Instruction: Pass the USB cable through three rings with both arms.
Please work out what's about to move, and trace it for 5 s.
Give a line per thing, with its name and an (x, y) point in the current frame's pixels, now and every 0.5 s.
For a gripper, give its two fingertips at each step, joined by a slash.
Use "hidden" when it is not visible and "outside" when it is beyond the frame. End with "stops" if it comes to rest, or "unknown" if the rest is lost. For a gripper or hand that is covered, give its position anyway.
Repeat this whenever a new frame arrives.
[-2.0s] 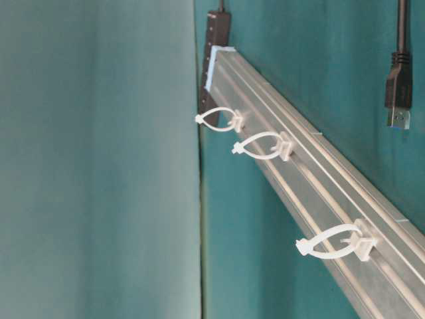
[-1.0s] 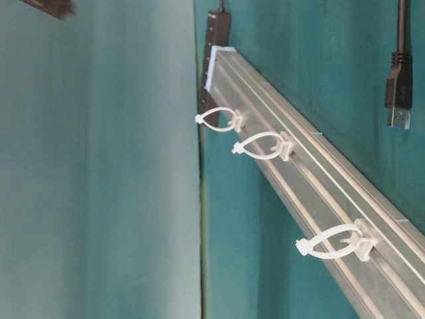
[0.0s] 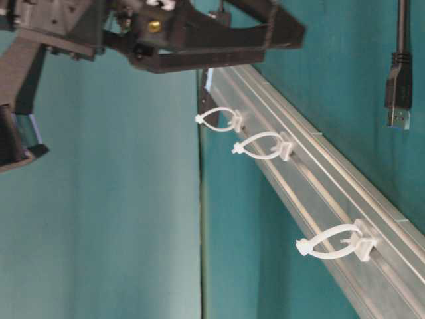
black USB cable: (400, 74) (400, 74) (400, 74) (400, 74) (404, 74) (411, 74) (402, 74) (186, 98) (60, 83) (49, 68) (76, 52)
left gripper: (303, 37)/(263, 57) (376, 52)/(318, 71) (420, 40)/(363, 63) (424, 29)/(376, 53) (424, 23)/(390, 42) (424, 20)/(418, 28) (417, 20)/(410, 29) (201, 57)/(197, 68) (71, 56)/(69, 64) (58, 51)/(56, 58) (83, 34)/(81, 41)

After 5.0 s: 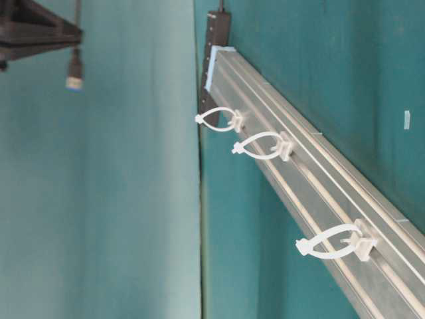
black USB cable: (76, 52) (125, 52) (157, 54) (172, 60) (183, 70) (190, 76) (196, 84) (201, 93) (202, 98) stops
left gripper: (82, 34)/(80, 41) (131, 43)/(129, 51) (167, 54)/(164, 62) (186, 68)/(183, 75) (199, 80)/(196, 87) (207, 87)/(203, 95) (212, 94)/(209, 102) (217, 100)/(214, 109) (218, 105)/(214, 114) (218, 108)/(214, 118) (218, 109)/(214, 119)
right gripper: outside outside outside outside outside outside outside outside (59, 275)/(62, 286) (156, 188)/(160, 210) (208, 143)/(205, 166)

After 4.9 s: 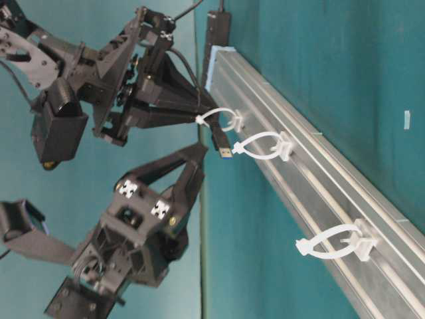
black USB cable: (201, 101) (201, 101) (201, 101) (201, 101) (201, 101) (201, 102) (203, 105) (207, 111) (208, 116) (208, 120) (208, 121)
left gripper: (218, 109)/(214, 119) (218, 109)/(214, 119) (218, 109)/(214, 119) (218, 109)/(214, 119) (218, 109)/(214, 119) (218, 109)/(214, 120) (219, 103)/(210, 117) (220, 86)/(203, 107) (220, 91)/(195, 114) (218, 122)/(189, 141) (219, 130)/(202, 143)
right gripper: (203, 146)/(201, 169) (224, 132)/(220, 155) (227, 129)/(221, 149) (230, 126)/(223, 144) (232, 133)/(227, 144) (234, 137)/(230, 144) (236, 142)/(233, 148) (241, 152)/(237, 157) (240, 159)/(235, 164) (230, 162)/(226, 168) (231, 163)/(227, 169)

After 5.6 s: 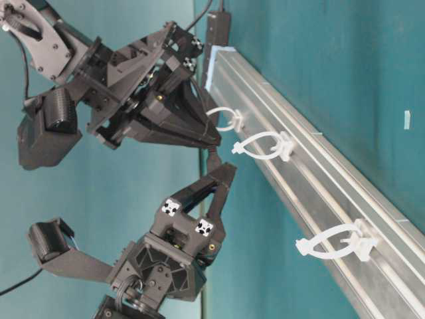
black USB cable: (209, 122) (216, 120) (221, 115) (223, 110) (229, 109) (234, 108) (237, 111) (244, 117) (249, 130) (249, 135) (249, 135)
left gripper: (221, 139)/(216, 146) (229, 127)/(224, 135) (234, 118)/(229, 126) (238, 111)/(233, 119) (244, 109)/(238, 118) (249, 108)/(244, 116) (253, 111)/(247, 119) (259, 117)/(253, 126) (264, 128)/(257, 137) (262, 131)/(255, 141) (263, 133)/(255, 143)
right gripper: (232, 165)/(228, 170) (244, 190)/(236, 199) (223, 236)/(216, 244) (186, 285)/(183, 291) (172, 297)/(171, 303) (159, 310)/(160, 315) (153, 316)/(155, 318) (155, 315)/(153, 318) (157, 304)/(150, 308) (179, 252)/(194, 259) (243, 180)/(251, 202)

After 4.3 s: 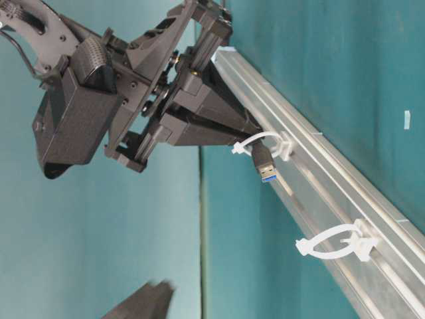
black USB cable: (249, 134) (249, 135) (249, 136) (249, 136) (251, 136) (253, 137) (257, 135) (248, 150) (252, 151) stops
left gripper: (262, 131)/(255, 141) (263, 132)/(255, 142) (263, 133)/(255, 143) (263, 133)/(255, 143) (263, 132)/(255, 142) (265, 132)/(257, 142) (270, 118)/(243, 147) (256, 110)/(224, 144) (259, 134)/(226, 165) (265, 151)/(248, 168) (269, 161)/(261, 168)
right gripper: (150, 284)/(169, 284) (215, 212)/(226, 228) (265, 163)/(268, 189) (280, 152)/(277, 176) (280, 150)/(276, 163) (285, 154)/(279, 163) (293, 162)/(288, 170) (281, 191)/(278, 198) (286, 191)/(282, 199) stops

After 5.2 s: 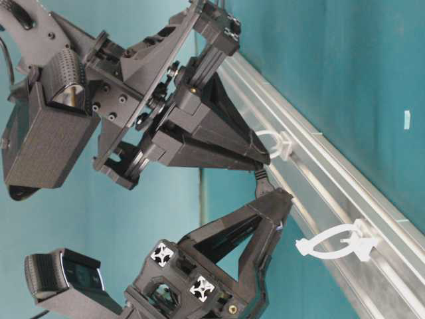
black USB cable: (253, 154) (258, 159) (266, 168) (274, 178) (285, 183) (295, 187) (300, 206) (307, 219) (315, 232) (318, 235) (319, 235)
left gripper: (270, 161)/(262, 168) (274, 159)/(266, 166) (280, 166)/(272, 174) (287, 176)/(279, 184) (297, 179)/(288, 188) (306, 183)/(297, 192) (310, 201)/(301, 211) (317, 213)/(308, 223) (325, 224)/(314, 235) (328, 225)/(318, 236) (329, 225)/(318, 236)
right gripper: (287, 191)/(283, 199) (275, 179)/(283, 198) outside outside outside outside outside outside outside (300, 306)/(316, 308) (351, 263)/(336, 272)

